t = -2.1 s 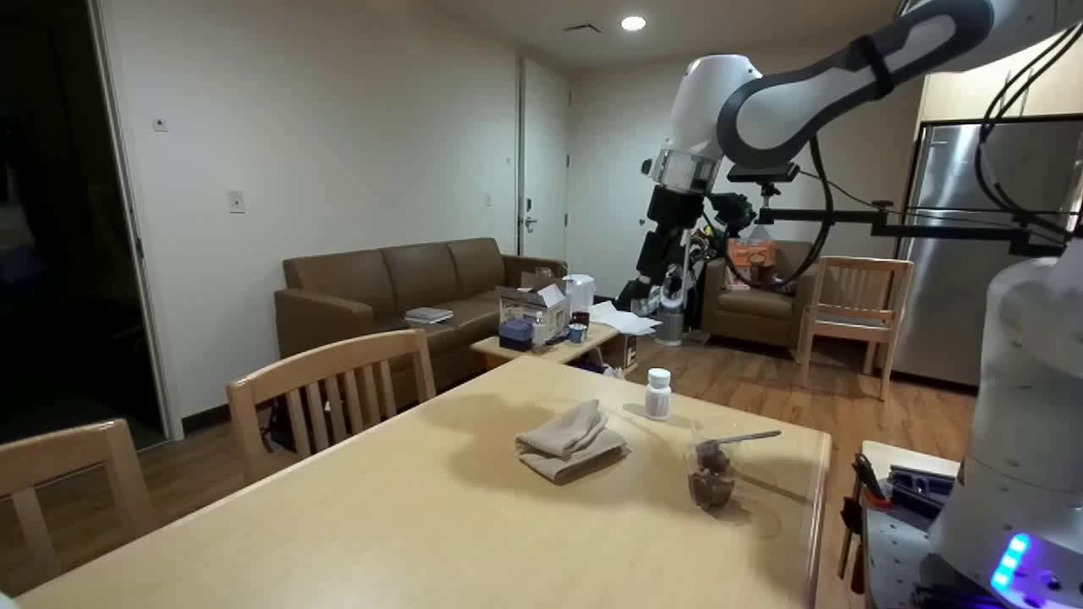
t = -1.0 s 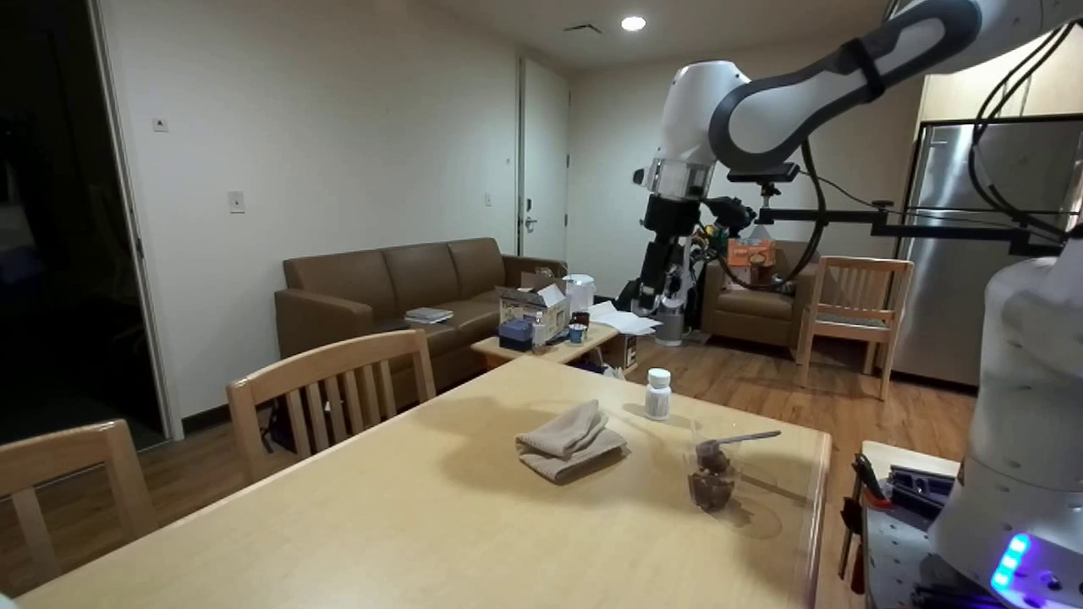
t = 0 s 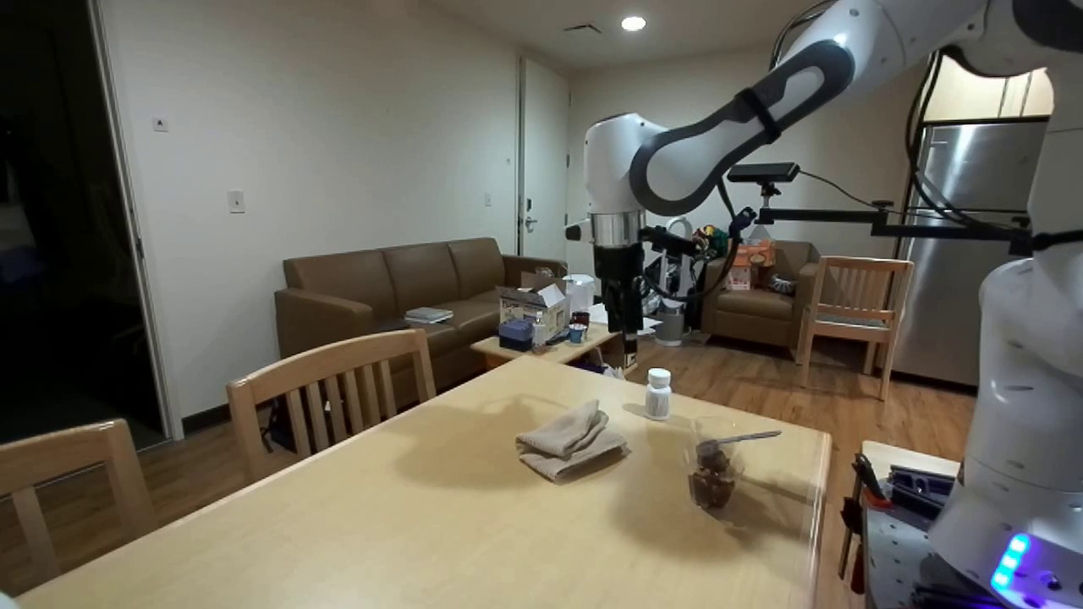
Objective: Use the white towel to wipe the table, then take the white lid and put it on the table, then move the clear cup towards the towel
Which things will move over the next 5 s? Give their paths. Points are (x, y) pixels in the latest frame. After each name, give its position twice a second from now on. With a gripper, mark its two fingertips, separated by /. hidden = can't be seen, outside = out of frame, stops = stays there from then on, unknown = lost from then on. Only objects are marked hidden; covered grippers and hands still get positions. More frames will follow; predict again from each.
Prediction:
off-white towel: (570, 442) (570, 442) (570, 442) (570, 442) (570, 442) (569, 444) (569, 447) (574, 453) (580, 459) (556, 457) (513, 448)
gripper: (615, 332)/(629, 352) (602, 348)/(627, 365) (583, 377)/(617, 388) (576, 385)/(611, 396) (562, 422)/(599, 435) (562, 441)/(587, 452) (566, 446)/(575, 449) (570, 450)/(572, 451) (592, 463)/(594, 463) (575, 460)/(577, 460) (526, 447)/(529, 448)

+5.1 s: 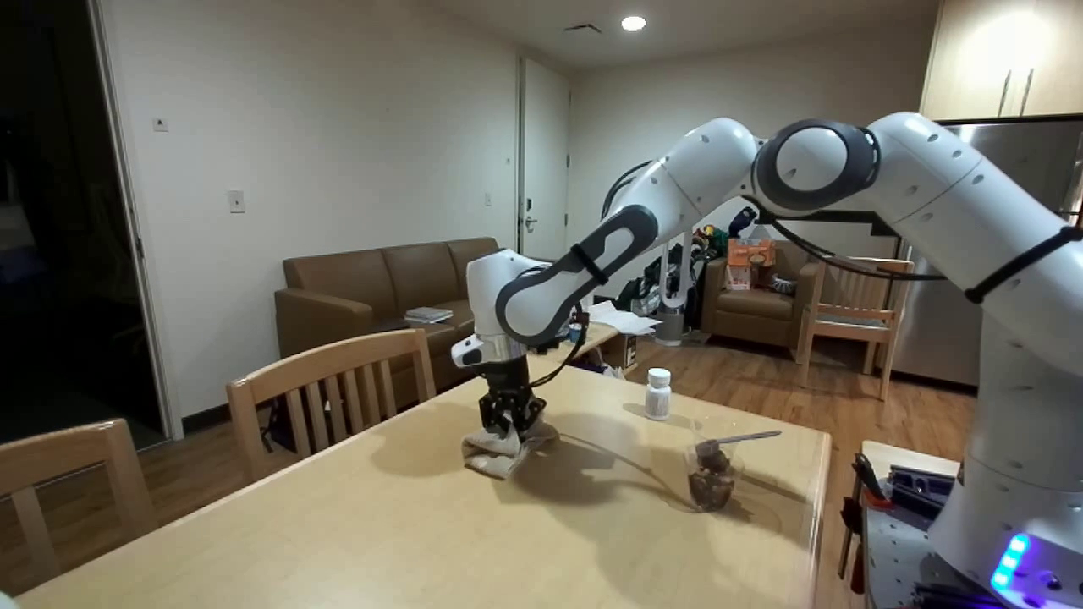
off-white towel: (508, 447) (487, 441) (480, 440) (510, 449) (557, 459) (582, 465) (599, 470) (585, 471) (554, 474) (513, 471) (493, 462)
gripper: (520, 446)/(522, 446) (489, 439)/(491, 440) (491, 440)/(494, 440) (528, 452)/(530, 452) (577, 454)/(580, 454) (608, 453)/(610, 452) (617, 459)/(619, 459) (598, 467)/(601, 467) (563, 469)/(565, 469) (521, 464)/(524, 464) (494, 461)/(497, 461)

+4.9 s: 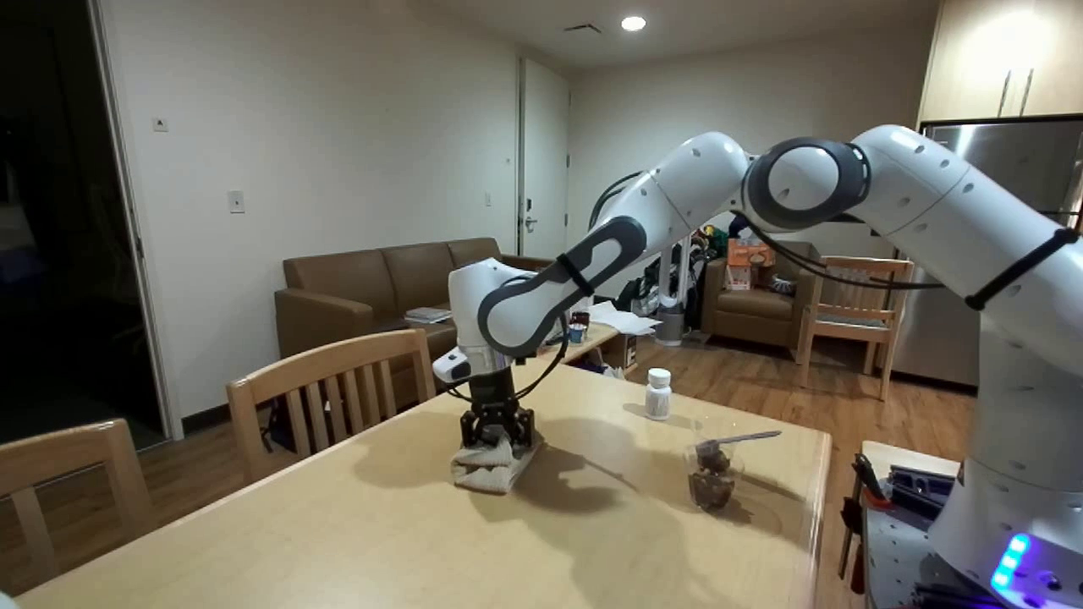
off-white towel: (494, 460) (488, 467) (483, 473) (494, 472) (517, 465) (555, 462) (581, 460) (581, 463) (589, 464) (604, 460) (611, 451)
gripper: (504, 461)/(507, 461) (465, 467)/(467, 467) (474, 466)/(477, 465) (513, 453)/(516, 453) (534, 450)/(536, 450) (580, 435)/(581, 434) (593, 431)/(594, 431) (583, 441)/(584, 441) (596, 455)/(597, 455) (617, 454)/(618, 454) (623, 445)/(624, 445)

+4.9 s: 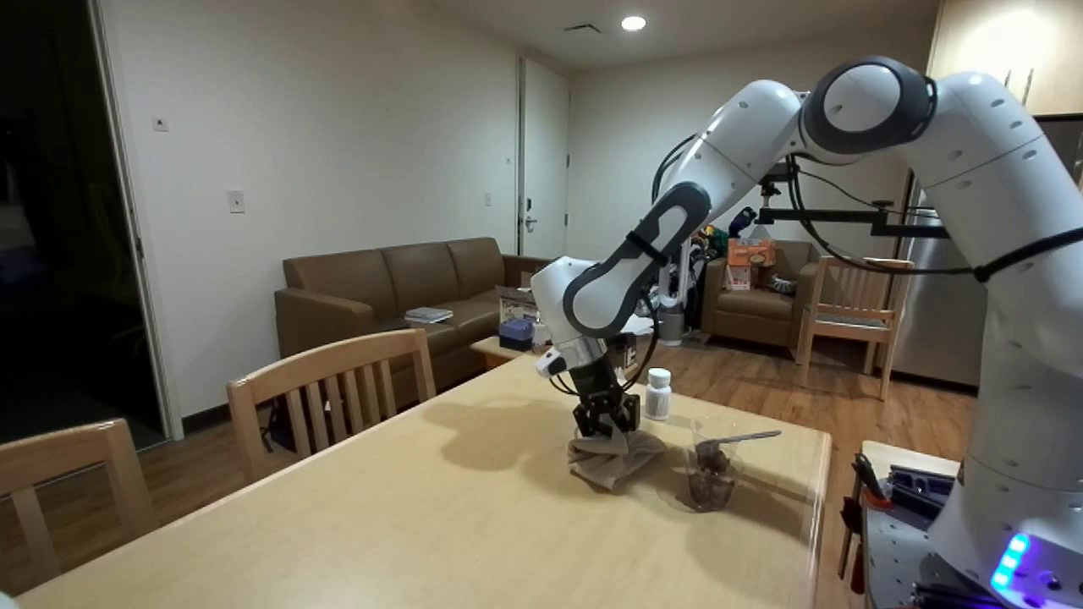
off-white towel: (614, 453) (600, 443) (573, 433) (559, 424) (548, 420) (537, 417) (525, 415) (513, 413) (512, 414) (517, 421) (519, 421)
gripper: (623, 447)/(624, 447) (613, 438)/(614, 438) (568, 417)/(569, 417) (547, 407)/(548, 408) (535, 406)/(536, 406) (527, 404)/(528, 404) (506, 401)/(506, 402) (502, 402)/(503, 402) (509, 405)/(510, 405) (521, 406)/(524, 410) (513, 349)/(528, 359)

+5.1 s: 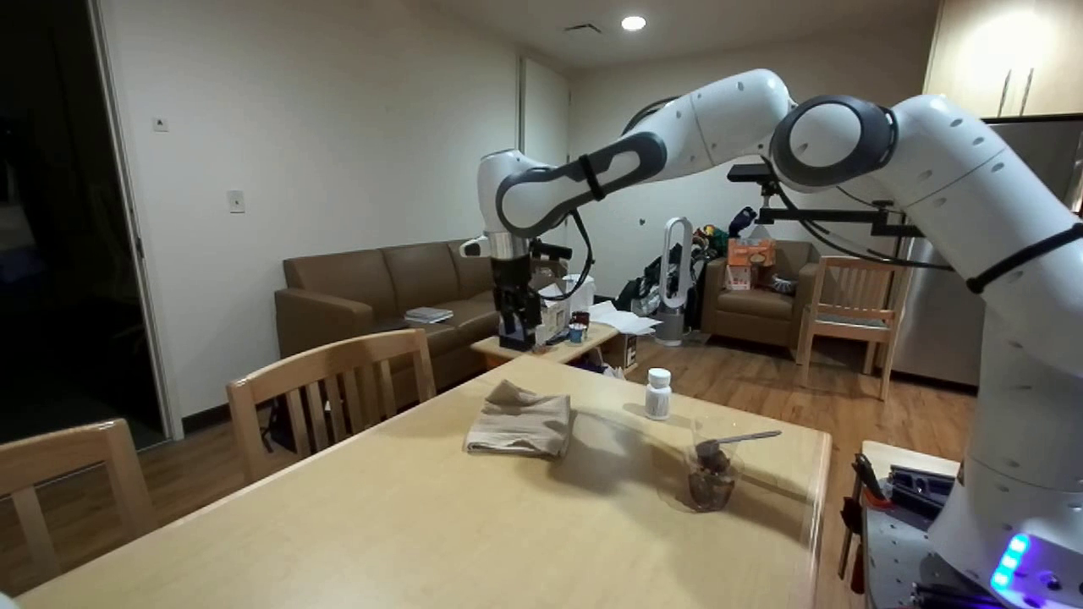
gripper: (513, 333)/(530, 344) (530, 340)/(554, 348) (564, 371)/(591, 377) (574, 361)/(598, 375) (599, 350)/(621, 367) (620, 341)/(639, 358) (638, 345)/(654, 362) (653, 357)/(667, 374) (650, 365)/(664, 381) (651, 369)/(663, 385) (653, 376)/(658, 385)

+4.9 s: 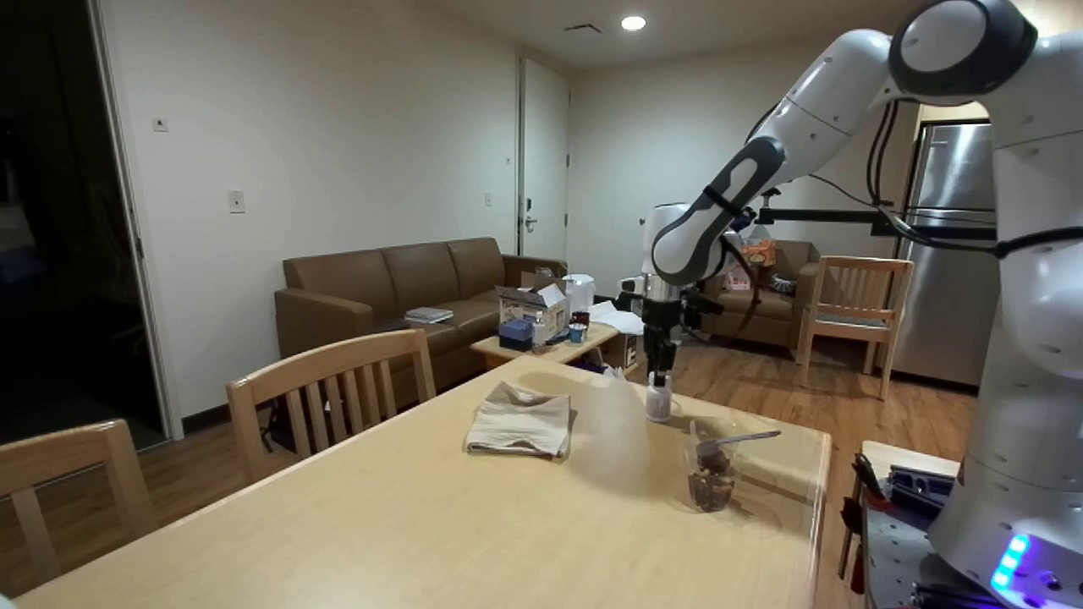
white lid: (660, 379) (647, 373) (635, 367) (607, 384) (602, 410) (604, 428) stops
gripper: (652, 376)/(659, 385) (647, 374)/(653, 382) (628, 364)/(634, 373) (595, 384)/(605, 393) (592, 409)/(603, 418) (594, 430)/(607, 438) (589, 426)/(611, 439) (584, 406)/(611, 421) (593, 390)/(618, 405) (626, 401)/(649, 416) (645, 414)/(670, 430)

